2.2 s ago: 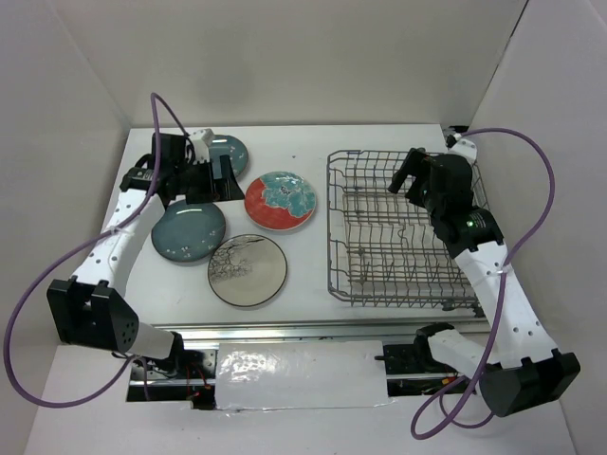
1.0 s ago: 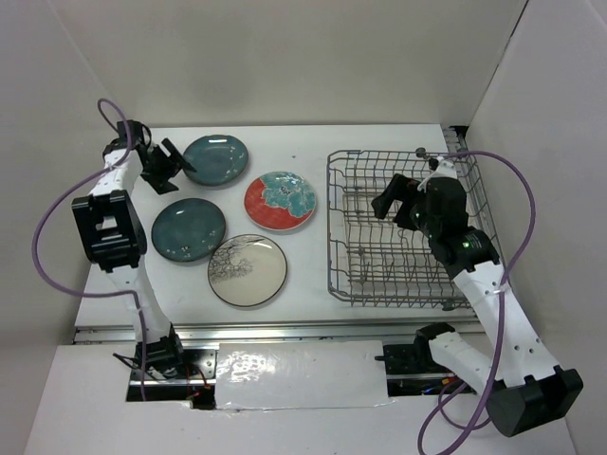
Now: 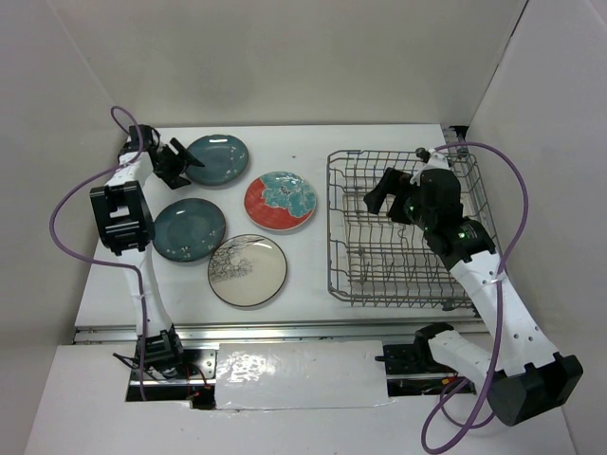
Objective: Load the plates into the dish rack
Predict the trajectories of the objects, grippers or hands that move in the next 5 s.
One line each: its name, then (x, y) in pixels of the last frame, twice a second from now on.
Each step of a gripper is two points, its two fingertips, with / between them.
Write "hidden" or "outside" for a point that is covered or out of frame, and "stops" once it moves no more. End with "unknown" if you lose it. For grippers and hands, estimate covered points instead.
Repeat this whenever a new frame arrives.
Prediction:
dark teal plate: (215, 159) (219, 157) (219, 161) (223, 153) (247, 155) (267, 169) (272, 174) (306, 179) (375, 183) (423, 186) (415, 192)
robot's left gripper: (190, 182)/(202, 165) (199, 178)/(201, 175) (199, 170)/(199, 168) (192, 163)/(193, 161) (216, 164)/(217, 163) (230, 173)/(231, 172) (238, 180)/(239, 179) (237, 184)/(242, 176) (205, 179)/(218, 165) stops
robot's right gripper: (366, 197)/(396, 205) (368, 196)/(399, 205) (368, 195)/(399, 204) (361, 187)/(392, 193) (345, 176)/(374, 179) (305, 186)/(326, 186) (296, 178)/(302, 179) (310, 180)/(313, 181) (417, 186)/(421, 186) (442, 194)/(445, 195) (434, 195)/(438, 195)

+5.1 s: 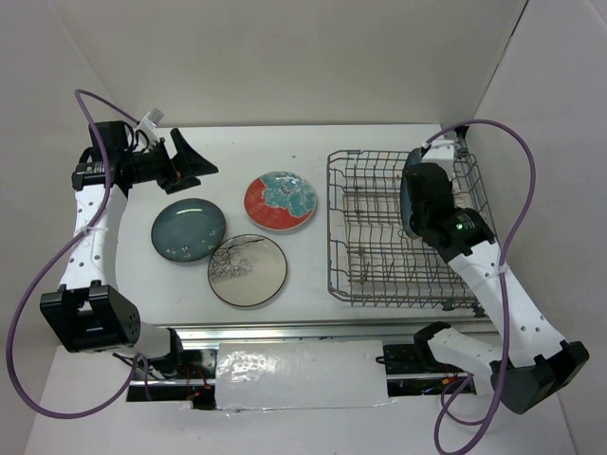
dark teal plate: (414, 193) (409, 199) (410, 201) (418, 201) (425, 203) (424, 208) (422, 212) stops
robot's left gripper: (200, 181)/(217, 168) (200, 182)/(217, 169) (200, 184)/(217, 171) (200, 184)/(217, 171) (201, 184)/(217, 171) (201, 185)/(217, 172) (202, 186)/(218, 173) (202, 186)/(218, 173) (204, 201)/(225, 188) (235, 213)/(256, 200) (249, 208)/(266, 198)
robot's right gripper: (433, 195)/(437, 195) (427, 202)/(431, 203) (428, 203)/(431, 203) (437, 202)/(441, 202) (445, 202)/(449, 203) (439, 208)/(442, 208) (424, 201)/(460, 206) (432, 192)/(469, 201) (401, 148)/(442, 153) (343, 163)/(380, 159) (355, 166)/(393, 164)

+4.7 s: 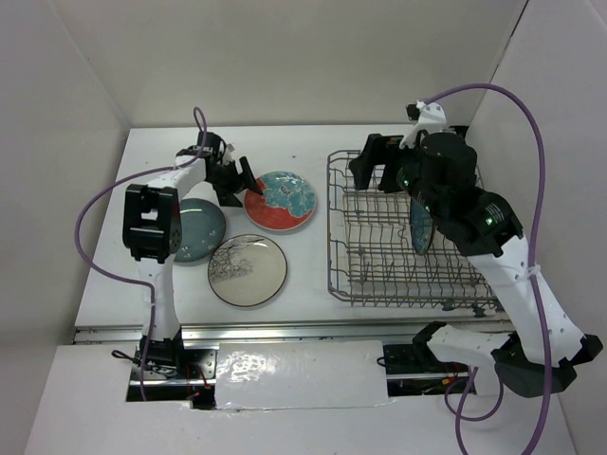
red and teal floral plate: (280, 200) (285, 198) (283, 193) (254, 173) (264, 172) (272, 177) (277, 178) (369, 172) (408, 171) (403, 187) (399, 206)
robot's left gripper: (243, 206)/(262, 194) (253, 204)/(258, 201) (252, 192)/(255, 190) (211, 163)/(212, 162) (229, 166)/(230, 165) (232, 163)/(232, 162) (231, 167)/(232, 163) (222, 166)/(231, 154) (219, 169)/(230, 156) stops
robot's right gripper: (351, 162)/(388, 159) (356, 170)/(394, 168) (353, 174)/(390, 173) (334, 186)/(368, 182) (311, 191)/(341, 190) (302, 185)/(325, 187) (304, 186)/(305, 186) (393, 184)/(396, 185) (425, 183)/(428, 183) (417, 203)/(420, 203) (413, 216)/(416, 216)

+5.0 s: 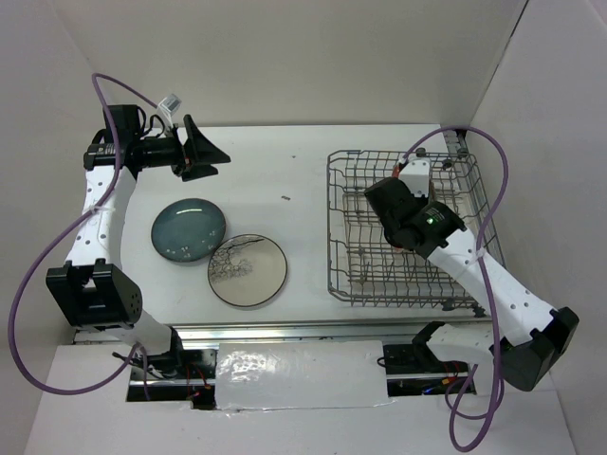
robot's left gripper: (218, 170)/(230, 158) (218, 172)/(230, 159) (215, 176)/(229, 163) (214, 184)/(229, 170) (194, 224)/(215, 206) (165, 259)/(179, 232) (175, 273)/(182, 246) (176, 261)/(180, 241) (180, 259)/(181, 248) (184, 257)/(194, 231) (213, 281)/(226, 257)
robot's right gripper: (413, 216)/(416, 216) (408, 217)/(411, 217) (403, 219)/(408, 219) (391, 210)/(418, 213) (370, 179)/(409, 182) (325, 188)/(364, 184) (333, 188)/(372, 185) (338, 194)/(376, 193) (332, 199)/(371, 198) (327, 201)/(365, 200) (324, 206)/(361, 203)

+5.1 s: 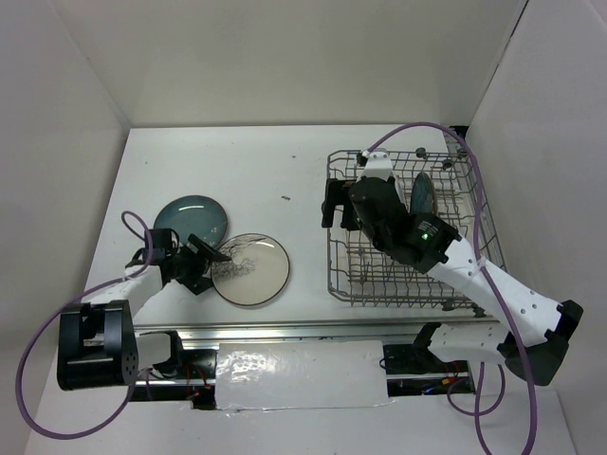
cream plate with tree pattern: (250, 269) (260, 261) (258, 244) (252, 218) (251, 201) (251, 203) (272, 199) (337, 184) (370, 186) (369, 199) (368, 205)
robot's left gripper: (217, 281)/(229, 259) (228, 275)/(230, 271) (227, 241)/(228, 240) (219, 220)/(220, 219) (212, 203)/(213, 202) (210, 202)/(211, 201) (205, 202)/(210, 194) (186, 208)/(199, 190) (185, 210)/(199, 192) stops
robot's right gripper: (324, 205)/(361, 203) (327, 206)/(364, 205) (321, 209)/(357, 205) (294, 212)/(327, 204) (291, 197)/(321, 193) (278, 195)/(297, 192) (290, 193)/(290, 193) (376, 174)/(376, 174) (389, 182)/(390, 182) (386, 197)/(386, 197) (384, 206)/(384, 206)

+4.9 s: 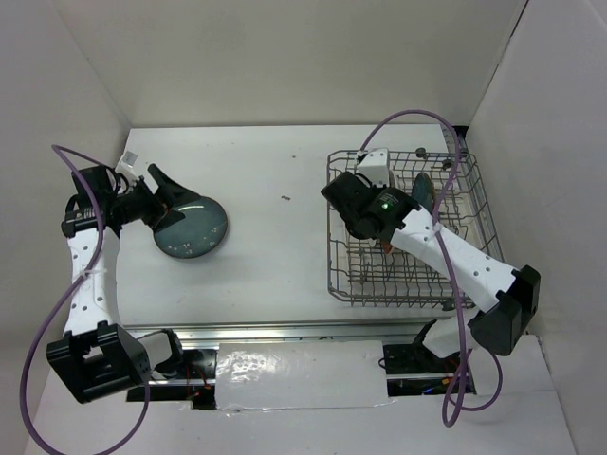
dark teal plate: (191, 227) (191, 227) (191, 227) (191, 227) (191, 227) (191, 227) (191, 227) (191, 226) (194, 216) (194, 187) (194, 164)
robot's left gripper: (184, 214)/(198, 195) (183, 216)/(198, 197) (182, 216)/(197, 197) (182, 216)/(197, 197) (184, 229)/(199, 209) (157, 248)/(174, 223) (164, 263)/(174, 238) (174, 253)/(180, 231) (180, 242)/(181, 238) (175, 224)/(175, 224) (175, 175)/(175, 175)
robot's right gripper: (385, 205)/(385, 205) (380, 209)/(380, 209) (370, 206)/(388, 206) (361, 204)/(393, 204) (348, 187)/(386, 187) (328, 166)/(369, 164) (322, 154)/(360, 153) (325, 138)/(364, 139) (324, 142)/(362, 143) (319, 148)/(357, 147) (296, 155)/(330, 151)

